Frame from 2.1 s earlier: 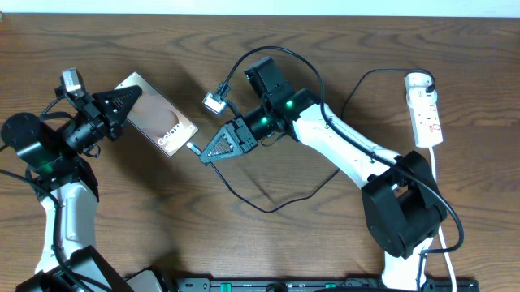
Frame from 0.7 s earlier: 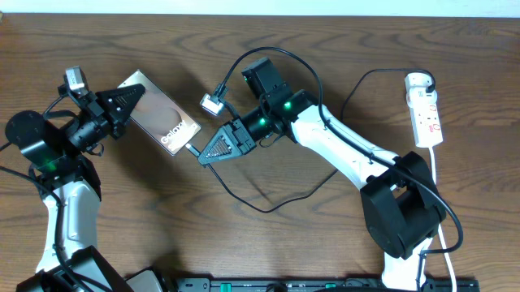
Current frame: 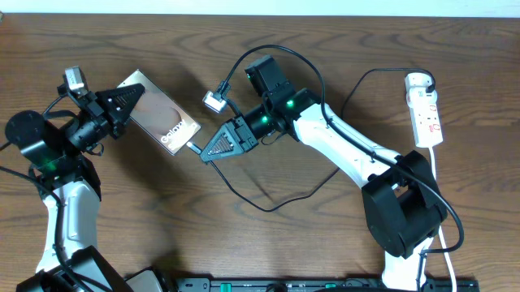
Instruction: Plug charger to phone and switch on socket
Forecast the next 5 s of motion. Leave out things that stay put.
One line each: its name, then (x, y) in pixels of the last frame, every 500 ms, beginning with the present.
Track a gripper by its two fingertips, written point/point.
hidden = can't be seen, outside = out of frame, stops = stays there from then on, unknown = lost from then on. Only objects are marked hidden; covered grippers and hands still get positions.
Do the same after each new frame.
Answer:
Galaxy smartphone: (158, 112) (159, 113) (160, 110) (158, 108) (156, 106) (146, 103) (125, 105) (122, 108) (123, 109) (132, 110) (145, 110)
black charger cable: (329, 178) (331, 178) (331, 178) (331, 178) (330, 178) (331, 179) (355, 185) (375, 203) (379, 207) (360, 195) (340, 184)
robot's left gripper: (142, 88)/(142, 87) (143, 89)/(143, 88) (143, 88)/(143, 88) (144, 82)/(144, 82) (144, 81)/(144, 81) (136, 77)/(135, 76) (101, 83)/(100, 82) (103, 85)/(103, 84) (105, 86)/(105, 85) (106, 86)/(106, 86) (131, 85)/(130, 84)
robot's right gripper: (203, 157)/(203, 157) (207, 151)/(207, 151) (207, 150)/(207, 150) (203, 144)/(203, 144) (199, 146)/(199, 146) (199, 146)/(199, 146) (238, 151)/(238, 151) (311, 153)/(311, 153) (313, 163)/(313, 163) (244, 155)/(244, 155) (213, 166)/(213, 166)

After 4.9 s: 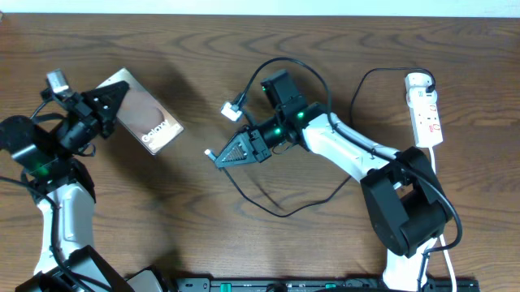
Galaxy smartphone: (141, 110) (151, 109) (157, 108) (159, 108) (159, 108) (159, 107) (160, 106) (162, 103) stops
black charger cable: (342, 184) (334, 181) (329, 180) stops
robot's left gripper: (126, 85)/(125, 84) (140, 83)/(140, 83) (144, 82)/(144, 82) (147, 82)/(147, 81) (148, 82)/(147, 81) (148, 82)/(147, 81) (147, 82)/(147, 81) (151, 77)/(150, 77) stops
robot's right gripper: (217, 163)/(217, 163) (205, 161)/(205, 161) (202, 160)/(202, 160) (200, 159)/(200, 159) (199, 157)/(199, 157) stops

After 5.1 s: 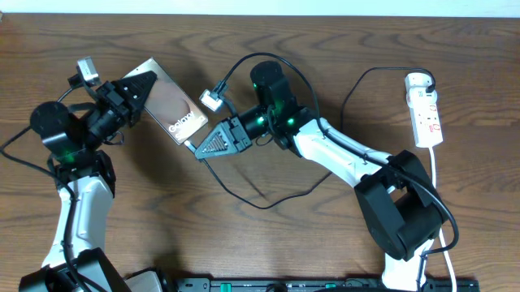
Galaxy smartphone: (166, 100) (170, 100) (171, 100) (168, 99) (155, 99) (128, 104) (115, 111) (115, 114) (115, 114) (118, 114) (133, 113)
black charger cable: (325, 178) (324, 178) (323, 178) (325, 176) (327, 175) (338, 171) (384, 197) (388, 207) (382, 205) (364, 197) (333, 182)
robot's left gripper: (154, 75)/(154, 74) (161, 74)/(161, 73) (161, 73)/(161, 73) (159, 73)/(159, 72) (149, 73)/(149, 72) (110, 80)/(110, 79) (98, 88)/(98, 87) (100, 89)/(100, 88) (101, 89)/(101, 89) (101, 89)/(101, 89) (122, 87)/(122, 86)
robot's right gripper: (196, 155)/(196, 155) (196, 157)/(196, 157) (196, 156)/(196, 156) (197, 153)/(197, 153) (203, 144)/(203, 144) (221, 132)/(221, 132) (313, 146)/(313, 146) (322, 175)/(322, 175) (309, 187)/(309, 187) (248, 134)/(248, 134) (197, 167)/(197, 167)

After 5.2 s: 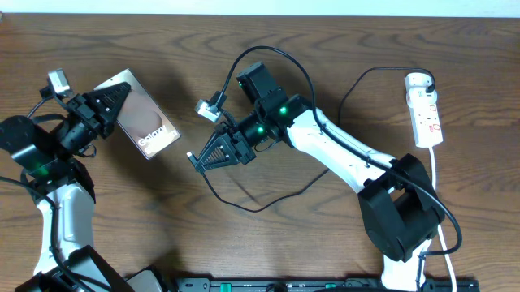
Galaxy smartphone: (139, 113) (139, 113) (146, 113) stops
robot's left gripper: (127, 86)/(127, 86) (127, 86)/(127, 85) (136, 85)/(135, 85) (136, 86)/(136, 85) stops
robot's right gripper: (197, 168)/(197, 168) (197, 169)/(197, 169) (188, 170)/(188, 170) (185, 166)/(185, 166) stops

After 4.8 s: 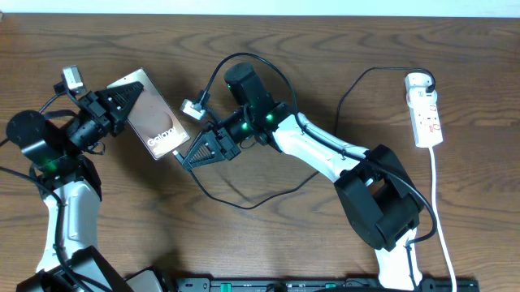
Galaxy smartphone: (149, 114) (149, 114) (149, 114) (149, 114) (149, 114) (149, 114) (149, 114) (148, 111) (141, 109) (131, 109) (123, 114)
black charger cable: (314, 174) (314, 174) (314, 174) (314, 174) (314, 174) (320, 174) (324, 174) (324, 174) (327, 173) (331, 171) (369, 189)
robot's left gripper: (140, 86)/(140, 85) (140, 86)/(140, 85) (141, 86)/(141, 86) (141, 86)/(141, 86) (140, 86)/(140, 86) (140, 86)/(140, 86) (141, 87)/(141, 86) (135, 84)/(135, 83) (138, 83)/(138, 83) (115, 85)/(115, 84) (105, 90)/(105, 89)
robot's right gripper: (185, 165)/(185, 165) (185, 166)/(185, 166) (185, 166)/(185, 166) (185, 165)/(185, 165) (184, 164)/(184, 164) (187, 158)/(187, 158) (191, 151)/(191, 151) (189, 150)/(189, 150) (189, 149)/(189, 149) (205, 138)/(205, 138) (260, 139)/(260, 139)

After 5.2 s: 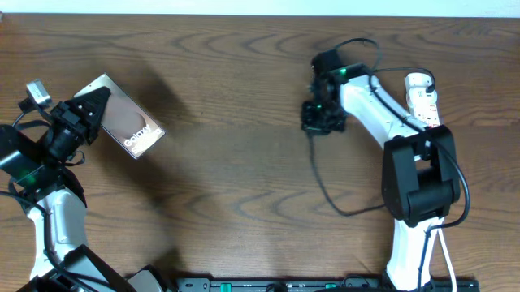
Galaxy smartphone: (120, 115) (121, 116) (122, 117) (122, 117) (122, 118) (124, 118) (126, 118) (137, 116) (154, 113) (157, 112) (161, 112)
black charger cable: (383, 195) (388, 204) (390, 215) (386, 217) (379, 199) (359, 188) (335, 181) (321, 176) stops
robot's left gripper: (106, 90)/(106, 90) (108, 91)/(108, 91) (109, 92)/(109, 92) (109, 92)/(109, 92) (109, 92)/(109, 92) (111, 95)/(111, 95) (114, 97)/(114, 96) (133, 84)/(133, 84) (147, 84)/(146, 83) (154, 83)/(153, 83) (153, 82)/(153, 82)
robot's right gripper: (313, 134)/(313, 134) (325, 166)/(325, 166) (309, 207)/(309, 207) (304, 207)/(304, 207) (307, 149)/(307, 149) (245, 131)/(245, 131) (199, 172)/(199, 172) (193, 175)/(193, 175) (191, 171)/(191, 171) (192, 166)/(192, 166) (192, 166)/(192, 166)

